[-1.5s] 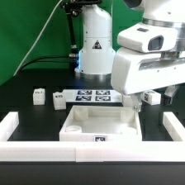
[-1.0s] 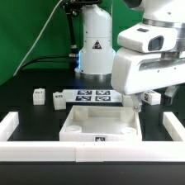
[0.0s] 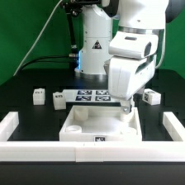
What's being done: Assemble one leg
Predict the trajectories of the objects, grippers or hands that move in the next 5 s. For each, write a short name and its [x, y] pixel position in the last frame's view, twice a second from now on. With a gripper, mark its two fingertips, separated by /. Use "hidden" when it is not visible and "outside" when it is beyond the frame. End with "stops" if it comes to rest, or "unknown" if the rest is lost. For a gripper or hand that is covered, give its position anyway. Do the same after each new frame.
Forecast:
white square tabletop: [103, 125] [103, 125] [103, 125] [103, 125] [103, 126] [104, 127] [105, 127] [133, 129] [134, 130] stops
gripper: [127, 112]/[136, 102] [123, 113]/[129, 104] [112, 113]/[111, 103] [108, 119]/[108, 107] [109, 117]/[109, 110] [108, 114]/[108, 113] [109, 114]/[109, 113] [131, 115]/[131, 114] [134, 117]/[133, 114] [134, 121]/[132, 111] [134, 117]/[134, 106]

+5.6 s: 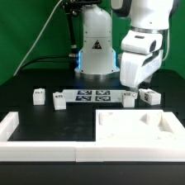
white table leg with tags: [150, 97] [150, 97] [150, 97] [150, 97] [150, 97] [149, 97] [148, 97] [148, 91] [151, 74] [157, 67] [151, 67]
gripper: [136, 97]/[145, 90] [135, 96]/[152, 92] [149, 96]/[166, 92] [148, 96]/[166, 92] [142, 94]/[159, 92] [138, 96]/[155, 94] [144, 97]/[151, 96] [144, 97]/[151, 96] [147, 74]/[155, 75] [154, 68]/[162, 69] [141, 65]/[151, 67]

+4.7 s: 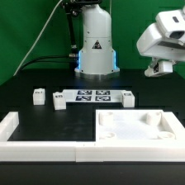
white table leg with tags: [159, 69] [145, 67] [154, 71] [163, 75] [170, 77] [168, 87] [170, 99] [173, 105] [166, 109] [168, 111] [169, 114]
gripper: [155, 68]/[163, 69] [140, 65]/[150, 67] [147, 68]/[157, 69] [156, 72]/[168, 73] [160, 77]/[172, 77] [159, 84]/[171, 84] [161, 97]/[174, 97] [165, 104]/[177, 104] [158, 108]/[170, 107] [160, 108]/[172, 108] [159, 116]/[171, 115]

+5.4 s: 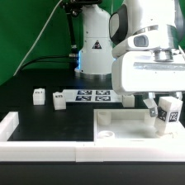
gripper: [160, 116]/[171, 116] [152, 117]/[178, 115] [160, 99]/outside [157, 106]/[182, 104] [151, 109]/[177, 106] [158, 108]/[170, 107] [157, 108]/[171, 108] [162, 107]/[177, 110] [160, 106]/outside [155, 109]/outside [155, 113]/[182, 110]

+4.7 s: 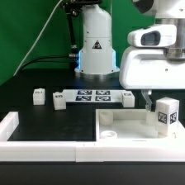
gripper: [155, 111]/outside [156, 114]/[180, 110] [162, 113]/[174, 111] [160, 112]/[176, 113] [161, 112]/[175, 115] [158, 110]/[180, 116] [150, 112]/outside [154, 115]/[183, 110] [159, 114]/[176, 111] [159, 113]/[175, 113] [161, 112]/[174, 115]

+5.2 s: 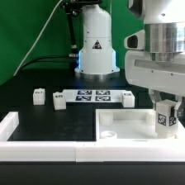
gripper: [162, 112]/[174, 116] [159, 111]/[177, 117] [148, 117]/[183, 118] [150, 119]/[181, 115] [158, 118]/[171, 116] [159, 117]/[174, 117] [162, 115]/[175, 119] [164, 114]/[176, 121] [152, 115]/[183, 120] [149, 117]/[183, 117] [158, 118]/[173, 117]

